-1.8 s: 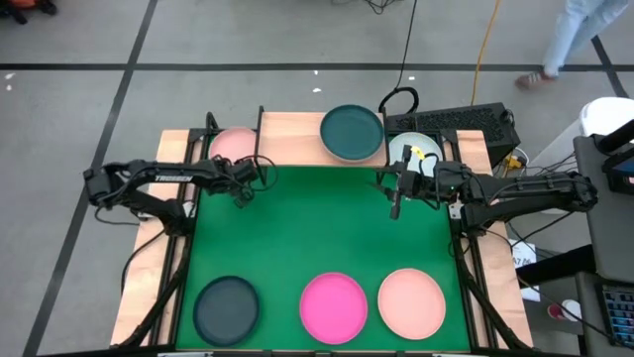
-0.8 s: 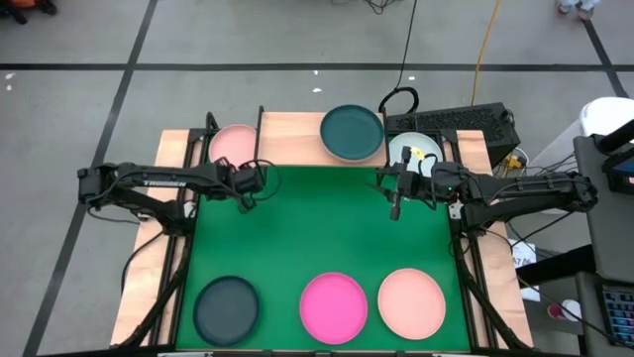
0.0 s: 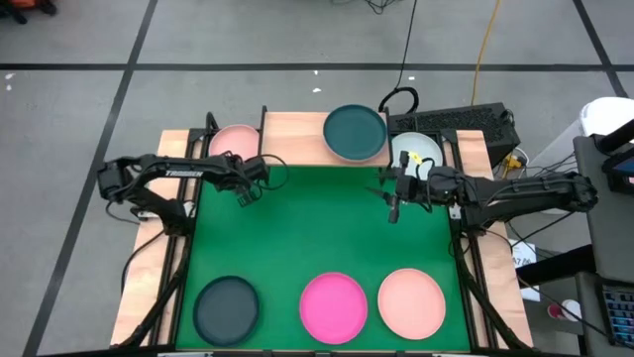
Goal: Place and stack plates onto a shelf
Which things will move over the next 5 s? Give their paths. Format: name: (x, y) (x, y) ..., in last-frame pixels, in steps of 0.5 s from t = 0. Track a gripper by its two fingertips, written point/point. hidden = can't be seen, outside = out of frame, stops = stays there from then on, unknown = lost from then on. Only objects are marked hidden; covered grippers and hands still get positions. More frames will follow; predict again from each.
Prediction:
light pink plate: (235, 148) (235, 148) (220, 151) (216, 153) (233, 135) (276, 108) (316, 106) (347, 105) (357, 117) (357, 127) (357, 131)
robot's left gripper: (239, 175)/(242, 181) (239, 172)/(242, 178) (232, 182)/(233, 182) (232, 186)/(233, 187) (245, 166)/(245, 167) (286, 142)/(286, 142) (318, 145)/(318, 145) (345, 140)/(345, 141) (348, 149)/(348, 151) (348, 146)/(348, 153) (332, 142)/(333, 150)
robot's right gripper: (365, 187)/(367, 177) (365, 187)/(367, 178) (365, 187)/(367, 178) (365, 186)/(367, 177) (365, 187)/(367, 177) (367, 194)/(369, 184) (386, 192)/(388, 181) stops

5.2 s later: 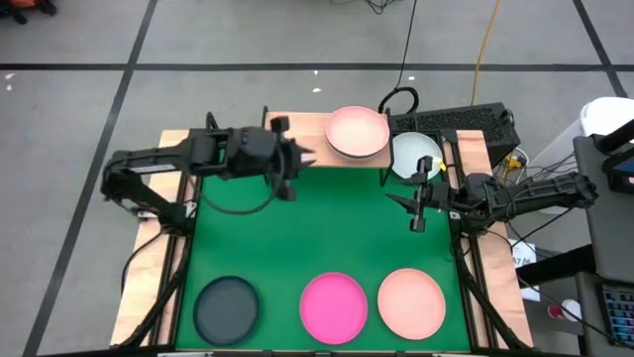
robot's left gripper: (315, 153)/(316, 161) (311, 199)/(310, 207) (278, 193)/(279, 201) (271, 192)/(272, 199) stops
robot's right gripper: (387, 194)/(388, 183) (386, 195)/(387, 185) (385, 196)/(386, 185) (375, 202)/(376, 192) (363, 212)/(364, 203) (385, 214)/(387, 206) (405, 194)/(410, 188) (405, 186)/(410, 181) (412, 180)/(417, 175) (410, 182)/(415, 177) (412, 183)/(413, 182)

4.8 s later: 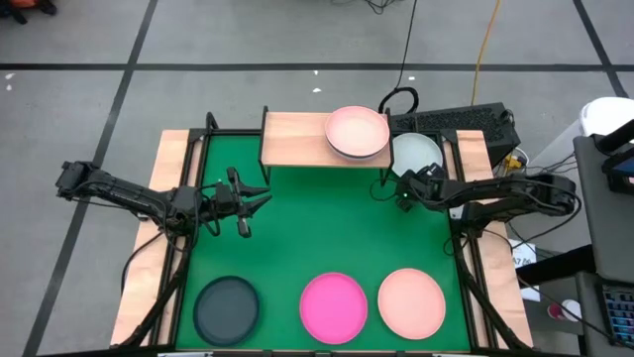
pale blue plate: (415, 157) (419, 154) (414, 138) (408, 122) (364, 122) (319, 123) (284, 124) (289, 130) (293, 135) stops
robot's left gripper: (271, 190)/(272, 196) (271, 190)/(272, 197) (271, 191)/(273, 197) (271, 187)/(273, 194) (271, 183)/(273, 190) (266, 172)/(269, 178) (268, 168)/(271, 174) (270, 170)/(273, 176) (270, 169)/(273, 176) (271, 192)/(273, 199) (263, 255)/(261, 262)
robot's right gripper: (411, 184)/(416, 179) (410, 182)/(410, 182) (407, 170)/(407, 170) (399, 147)/(399, 147) (362, 130)/(362, 130) (309, 139)/(309, 139) (294, 155)/(294, 155) (302, 156)/(303, 155) (305, 162)/(305, 157) (326, 175)/(326, 168) (362, 220)/(361, 213)

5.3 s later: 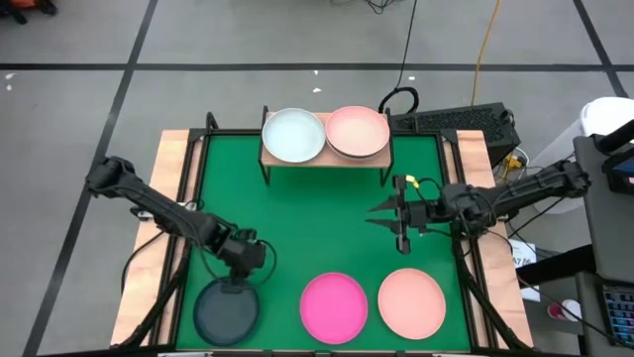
dark navy plate: (226, 310) (226, 310) (226, 311) (240, 307) (259, 251) (279, 181) (294, 126) (292, 129) (293, 135) stops
robot's left gripper: (254, 270)/(253, 276) (245, 278)/(243, 283) (243, 278)/(241, 283) (248, 277)/(248, 277) (268, 229)/(268, 230) (276, 131)/(276, 131) (277, 100)/(278, 101) (272, 105)/(273, 107) (274, 100)/(277, 105) (290, 126)/(291, 134) (330, 210)/(328, 220)
robot's right gripper: (366, 219)/(366, 212) (366, 224)/(366, 217) (366, 224)/(366, 217) (366, 224)/(366, 217) (365, 218)/(365, 211) (365, 218)/(365, 210) (365, 218)/(365, 211) (365, 218)/(365, 211) (365, 218)/(365, 211) (368, 216)/(368, 209) (379, 213)/(379, 206)

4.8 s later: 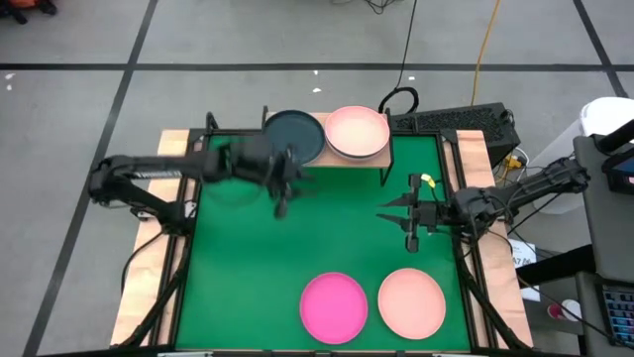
peach plate: (411, 303) (411, 303) (411, 303) (411, 303) (398, 288) (365, 248) (332, 209) (305, 151) (297, 125) (295, 130) (293, 138)
robot's left gripper: (320, 182)/(319, 191) (343, 234)/(341, 243) (351, 250)/(348, 259) (348, 259)/(345, 268) (347, 258)/(345, 267) (321, 232)/(319, 241) (286, 209)/(286, 218) (271, 200)/(272, 209) stops
robot's right gripper: (377, 213)/(378, 206) (379, 218)/(379, 212) (401, 264)/(400, 259) (400, 274)/(400, 269) (400, 271)/(400, 270) (375, 229)/(375, 229) (346, 181)/(346, 181) (324, 125)/(324, 125) (320, 107)/(320, 107) (317, 112)/(319, 111) (316, 113)/(318, 107)

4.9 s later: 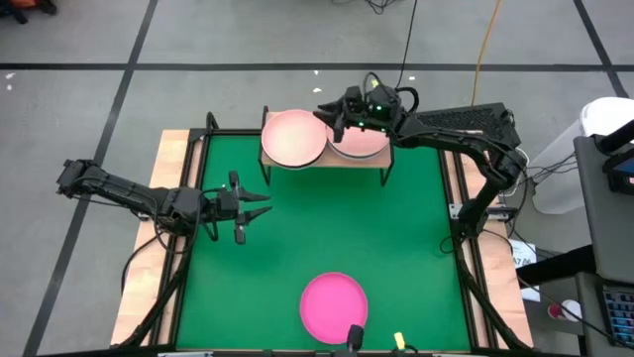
hot pink plate: (333, 307) (333, 307) (333, 307) (333, 307) (333, 307) (333, 307) (333, 307) (333, 307) (333, 307) (335, 307) (337, 280)
robot's left gripper: (271, 199)/(272, 208) (271, 199)/(272, 208) (271, 195)/(272, 204) (271, 195)/(272, 204) (280, 205)/(281, 214) (307, 219)/(307, 228) (321, 243)/(319, 252) (305, 277)/(300, 283) (300, 296)/(294, 299) (307, 294)/(301, 298) (311, 294)/(309, 295)
robot's right gripper: (314, 113)/(317, 108) (315, 130)/(318, 122) (306, 132)/(309, 125) (304, 132)/(307, 125) (346, 136)/(348, 126) (373, 188)/(374, 178) stops

